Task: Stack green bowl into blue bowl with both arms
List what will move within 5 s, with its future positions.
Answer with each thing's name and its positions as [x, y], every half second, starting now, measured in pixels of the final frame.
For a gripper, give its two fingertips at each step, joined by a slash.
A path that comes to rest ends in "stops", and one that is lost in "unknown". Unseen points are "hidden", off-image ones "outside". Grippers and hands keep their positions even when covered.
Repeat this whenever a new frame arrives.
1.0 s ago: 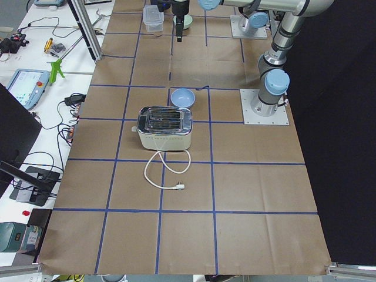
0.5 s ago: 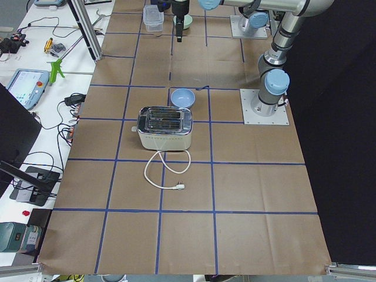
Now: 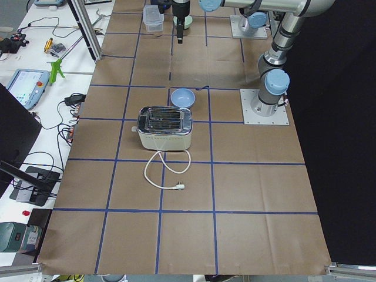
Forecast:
blue bowl: [183, 98] [183, 98] [183, 98] [183, 98] [180, 92] [176, 82] [171, 71] [170, 65] [170, 60] [170, 55] [170, 55]
green bowl: [183, 22] [183, 22] [183, 22] [183, 22] hidden hidden hidden hidden hidden hidden [170, 9]
right gripper: [180, 43]/[180, 41] [181, 59]/[181, 55] [184, 82]/[184, 78] [185, 93]/[185, 89] [184, 90]/[184, 86] [179, 78]/[179, 75] [175, 65]/[175, 63] [174, 57]/[174, 55] [174, 50]/[174, 48] [173, 43]/[175, 41] [174, 39]/[175, 36]
left gripper: [179, 23]/[179, 21] [181, 16]/[181, 13] outside [186, 15]/[186, 13] outside outside outside outside outside outside [173, 4]/[173, 2]

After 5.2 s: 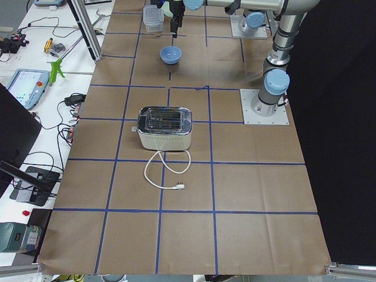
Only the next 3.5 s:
green bowl: [170, 9] [168, 27] [169, 44] [171, 49] stops
left gripper: [173, 4]/[173, 2] [171, 21]/[171, 20] [172, 38]/[172, 36] [173, 43]/[173, 41] [173, 42]/[173, 39] [174, 38]/[175, 35] [176, 33]/[176, 31] [176, 29]/[177, 27]

